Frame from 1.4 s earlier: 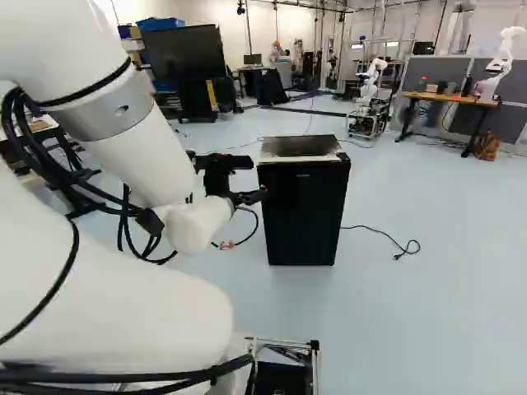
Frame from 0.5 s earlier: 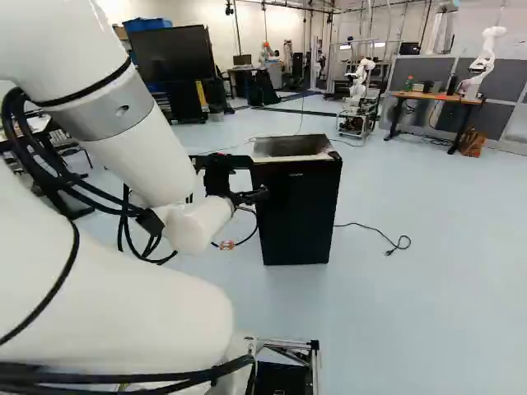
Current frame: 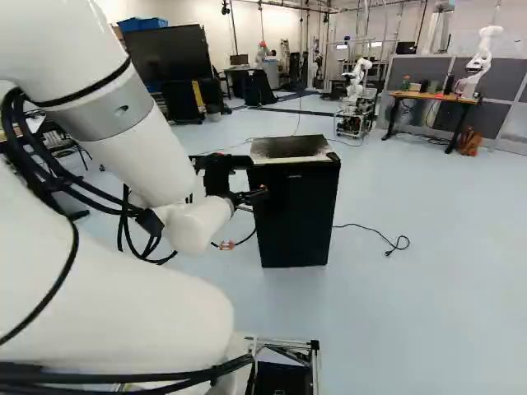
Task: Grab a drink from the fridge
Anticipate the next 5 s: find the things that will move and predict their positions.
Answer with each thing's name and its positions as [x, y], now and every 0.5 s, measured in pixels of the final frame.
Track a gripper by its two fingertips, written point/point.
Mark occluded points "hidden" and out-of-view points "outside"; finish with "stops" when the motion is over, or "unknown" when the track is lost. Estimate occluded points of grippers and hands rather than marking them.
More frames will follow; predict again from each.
black mini fridge door: [294, 214] [297, 217] [301, 220] [305, 223] [309, 224] stops
black gripper with orange fingertips: [221, 186]/[263, 188] [221, 186]/[263, 188] [221, 186]/[263, 188] [221, 186]/[263, 188] [221, 185]/[263, 188] [221, 180]/[263, 182] [221, 177]/[261, 180] [224, 178]/[261, 183] [231, 180]/[262, 188] [234, 180]/[262, 192] [237, 179]/[262, 194]

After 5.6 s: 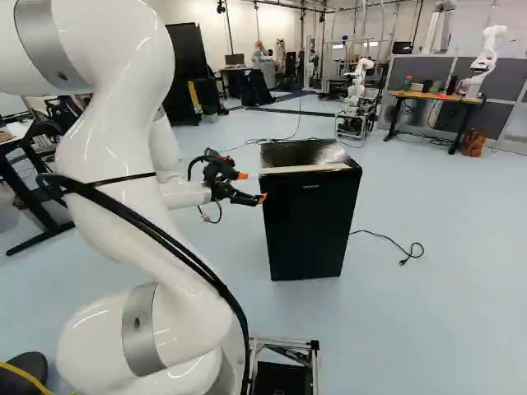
black mini fridge door: [310, 225] [310, 225] [310, 225] [310, 225] [310, 225] [310, 225] [310, 225] [311, 226] [312, 235] [317, 242] [321, 247]
black gripper with orange fingertips: [247, 176]/[267, 194] [251, 174]/[269, 193] [252, 174]/[270, 191] [253, 174]/[271, 190] [255, 174]/[273, 190] [257, 174]/[275, 190] [260, 174]/[277, 191] [264, 175]/[281, 193] [266, 185]/[284, 203] [272, 196]/[290, 217] [281, 208]/[299, 232]

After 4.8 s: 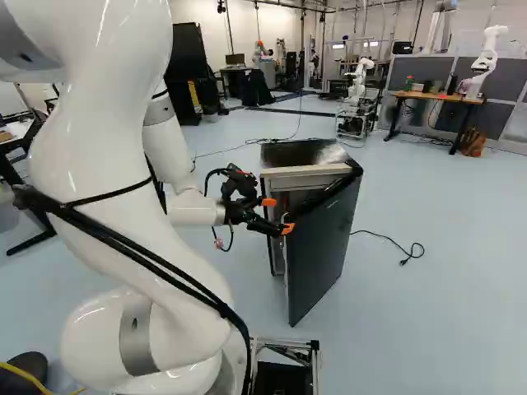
black mini fridge door: [319, 245] [323, 249] [323, 249] [322, 248] [321, 247] [321, 247] [322, 247] [325, 249] [332, 253] [345, 257] [366, 258]
black gripper with orange fingertips: [277, 202]/[294, 225] [287, 214]/[304, 239] [294, 216]/[310, 245] [296, 217]/[312, 246] [296, 215]/[311, 245] [296, 212]/[311, 242] [301, 210]/[315, 239] [313, 210]/[324, 241] [333, 213]/[339, 247] [353, 216]/[353, 253] [372, 220]/[365, 257]

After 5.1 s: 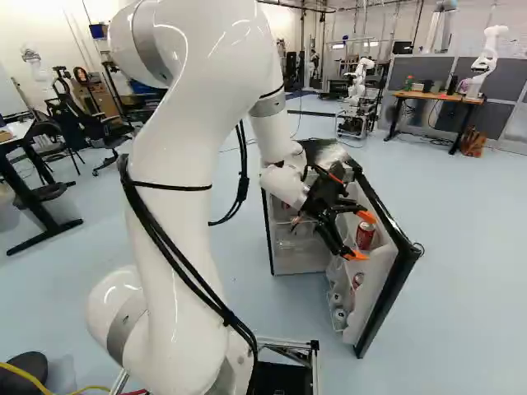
black mini fridge door: [371, 258] [381, 257] [392, 255] [397, 254] stops
black gripper with orange fingertips: [376, 221]/[368, 258] [391, 216]/[381, 252] [406, 211]/[394, 246] [406, 209]/[398, 245] [392, 200]/[397, 234] [375, 191]/[391, 221] [362, 186]/[387, 212] [346, 187]/[375, 207] [329, 189]/[362, 203] [309, 193]/[346, 201] [293, 198]/[332, 200]

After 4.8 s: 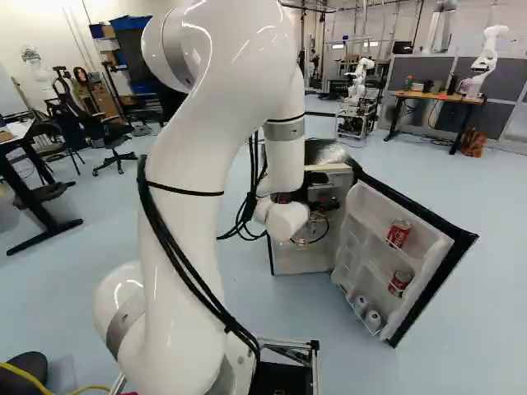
black gripper with orange fingertips: [296, 196]/[335, 200] [287, 200]/[327, 201] [283, 204]/[322, 204] [285, 206]/[323, 208] [286, 207]/[323, 211] [286, 207]/[323, 211] [284, 207]/[321, 210] [284, 207]/[320, 211] [288, 209]/[323, 215] [293, 213]/[327, 220] [295, 215]/[327, 223]

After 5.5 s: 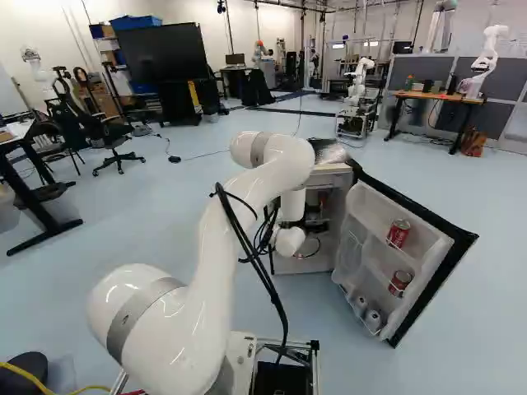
black mini fridge door: [397, 253] [398, 255] [401, 259] [404, 263] stops

